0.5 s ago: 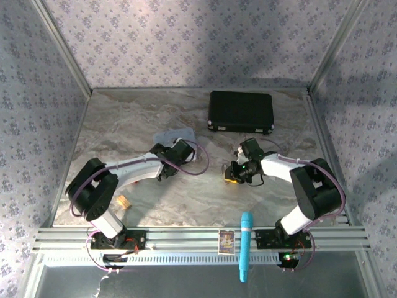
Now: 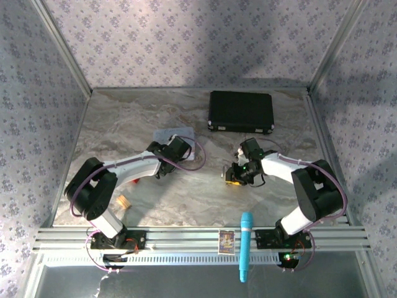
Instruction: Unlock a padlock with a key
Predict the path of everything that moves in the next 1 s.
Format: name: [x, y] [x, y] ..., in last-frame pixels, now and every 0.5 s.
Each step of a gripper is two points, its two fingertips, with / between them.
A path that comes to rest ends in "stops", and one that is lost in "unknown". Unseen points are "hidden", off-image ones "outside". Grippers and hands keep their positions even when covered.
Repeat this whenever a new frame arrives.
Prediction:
robot's left gripper: [156, 147]/[169, 157] [152, 140]/[173, 149] [110, 142]/[134, 136]
robot's right gripper: [227, 178]/[231, 179] [227, 174]/[242, 176] [251, 139]/[274, 142]

